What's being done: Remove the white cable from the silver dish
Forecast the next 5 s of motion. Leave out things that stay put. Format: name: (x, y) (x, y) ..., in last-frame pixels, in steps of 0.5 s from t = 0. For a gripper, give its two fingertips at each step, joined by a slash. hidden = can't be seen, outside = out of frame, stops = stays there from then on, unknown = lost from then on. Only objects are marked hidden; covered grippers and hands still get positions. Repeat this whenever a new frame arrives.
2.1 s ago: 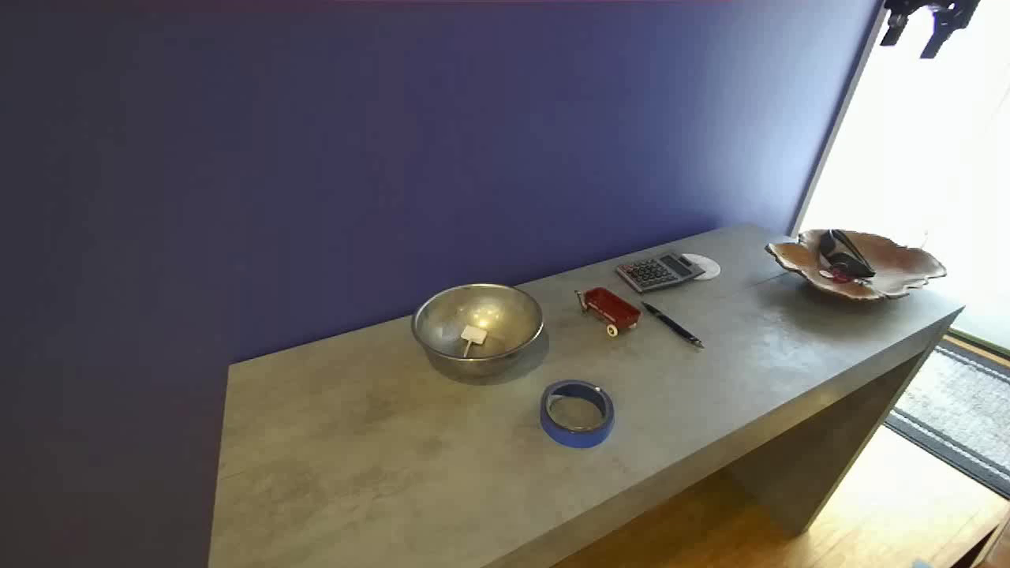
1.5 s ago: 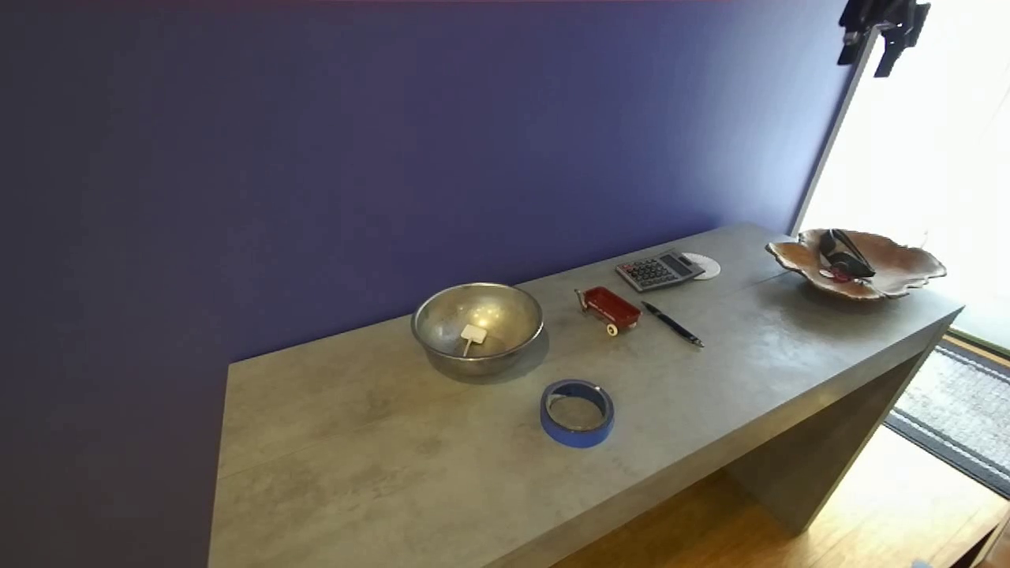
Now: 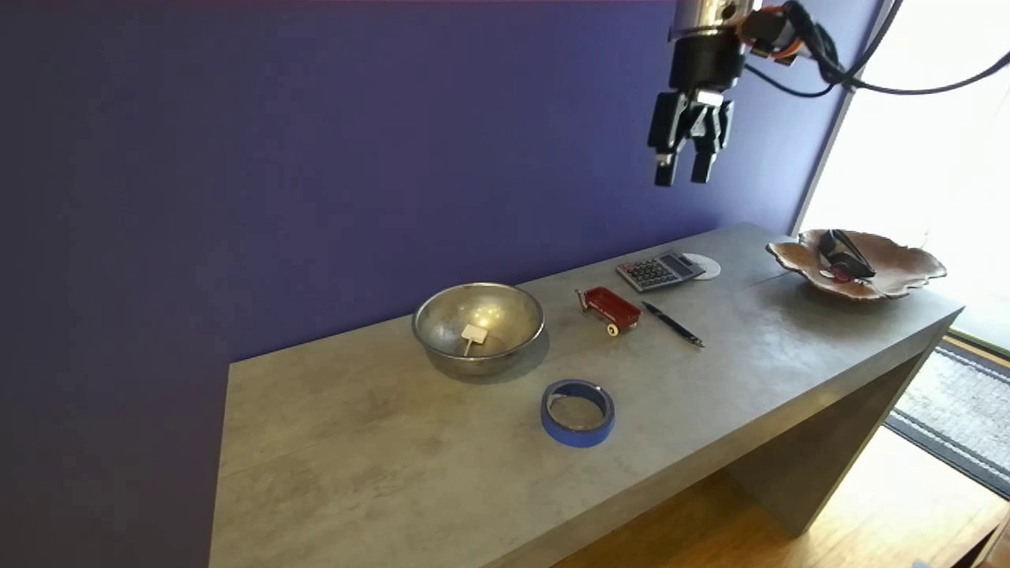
short white cable: (472, 339) (472, 339) (472, 339) (472, 339) (472, 339) (472, 339) (472, 339) (473, 338) (472, 320) (470, 288) (479, 266)
gripper: (697, 182)/(664, 186) (610, 232)/(573, 244) (587, 254)/(534, 259) (509, 292)/(447, 285) (504, 308)/(445, 300) (504, 328)/(450, 321) (488, 347)/(453, 347) (483, 344)/(455, 344) (474, 349)/(471, 349) (455, 312)/(452, 312) (490, 269)/(486, 269)

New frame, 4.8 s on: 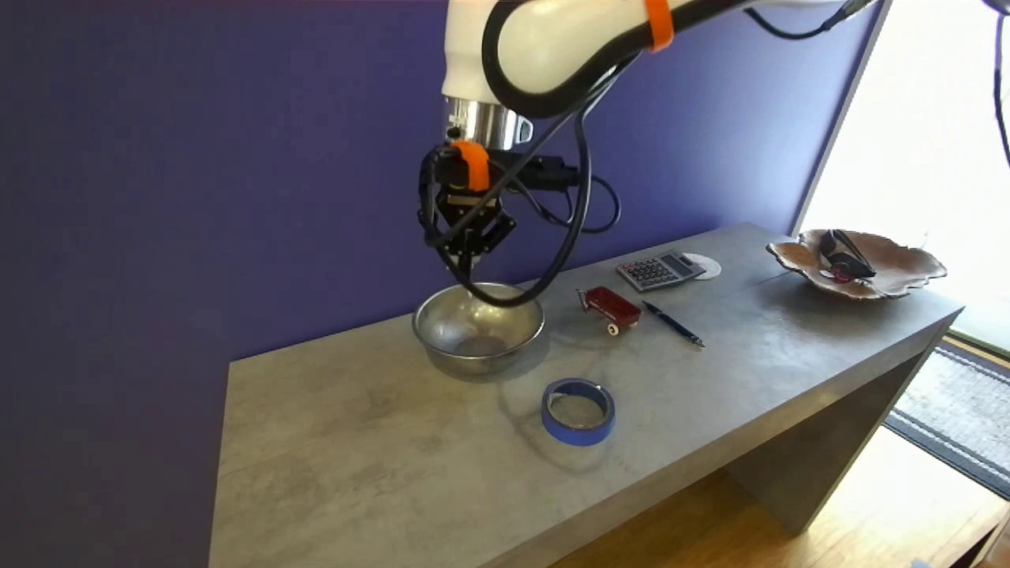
short white cable: (469, 268) (494, 262) (503, 265) (576, 247) (643, 255) (682, 266) (662, 278) (643, 290) (627, 298) (620, 304) (619, 308)
gripper: (462, 278)/(459, 278) (499, 266)/(495, 266) (505, 267)/(501, 267) (572, 251)/(569, 251) (681, 262)/(678, 263) (682, 275)/(680, 277) (670, 287)/(668, 289) (639, 294)/(637, 295) (626, 299)/(624, 300) (619, 297)/(613, 300) (622, 276)/(597, 290)

